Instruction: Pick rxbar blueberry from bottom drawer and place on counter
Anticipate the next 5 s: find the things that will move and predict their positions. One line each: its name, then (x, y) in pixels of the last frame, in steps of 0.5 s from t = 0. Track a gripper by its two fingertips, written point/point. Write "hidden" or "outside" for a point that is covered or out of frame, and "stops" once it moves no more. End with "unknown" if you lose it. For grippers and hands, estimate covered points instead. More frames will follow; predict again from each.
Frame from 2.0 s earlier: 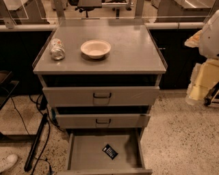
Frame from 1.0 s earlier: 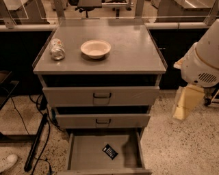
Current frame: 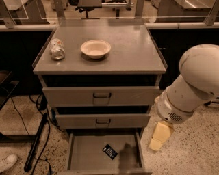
robot gripper: (152, 151)/(156, 101) (148, 150)/(154, 103) (137, 146)/(146, 108) (135, 148)/(146, 110) (130, 151)/(143, 117) (128, 152)/(141, 120) (126, 152)/(140, 124) (126, 151)/(140, 125) (121, 152)/(136, 127) (117, 152)/(131, 129) (115, 152)/(129, 130)

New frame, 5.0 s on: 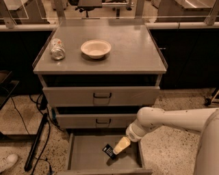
robot gripper: (115, 152)/(129, 130) (114, 152)/(128, 131) (113, 152)/(127, 132) (112, 152)/(126, 134) (111, 153)/(125, 135) (108, 152)/(124, 136) (106, 149)/(123, 137) (105, 151)/(122, 139) (104, 154)/(121, 142) (102, 155)/(119, 144) (100, 155)/(117, 145)

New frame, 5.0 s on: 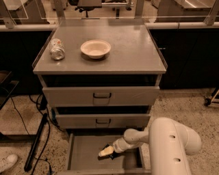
robot gripper: (100, 155)/(117, 145) (101, 155)/(118, 146) (103, 155)/(121, 147) (104, 155)/(121, 147) (102, 156)/(120, 147) (100, 156)/(118, 147) (99, 155)/(117, 147) (100, 155)/(116, 147) (104, 154)/(113, 149) (106, 153)/(112, 150) (106, 153)/(112, 150)

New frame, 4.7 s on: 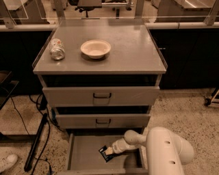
robot gripper: (106, 153)/(112, 150) (106, 153)/(112, 150) (106, 153)/(112, 150) (103, 154)/(114, 149) (100, 155)/(116, 147) (98, 156)/(117, 148) (98, 157)/(117, 150) (97, 157)/(116, 150) (96, 158)/(116, 150) (95, 159)/(115, 151) (94, 158)/(115, 152)

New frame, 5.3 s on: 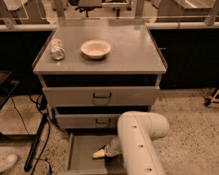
dark blue rxbar blueberry: (106, 154) (106, 154) (106, 154) (106, 154) (106, 154) (109, 154) (109, 154) (98, 158) (88, 161) stops
robot gripper: (93, 157)/(116, 152) (93, 157)/(116, 152) (95, 157)/(115, 152) (98, 156)/(113, 153) (103, 156)/(110, 153) (104, 155)/(109, 153) (104, 155)/(109, 153) (105, 155)/(107, 153) (107, 156)/(108, 154) (110, 156)/(111, 155) (116, 158)/(117, 156)

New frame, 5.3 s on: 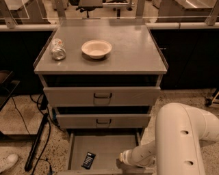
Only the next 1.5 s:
robot gripper: (120, 159)/(121, 157) (133, 152)/(134, 150) (149, 147)/(151, 146) (165, 149)/(166, 147)

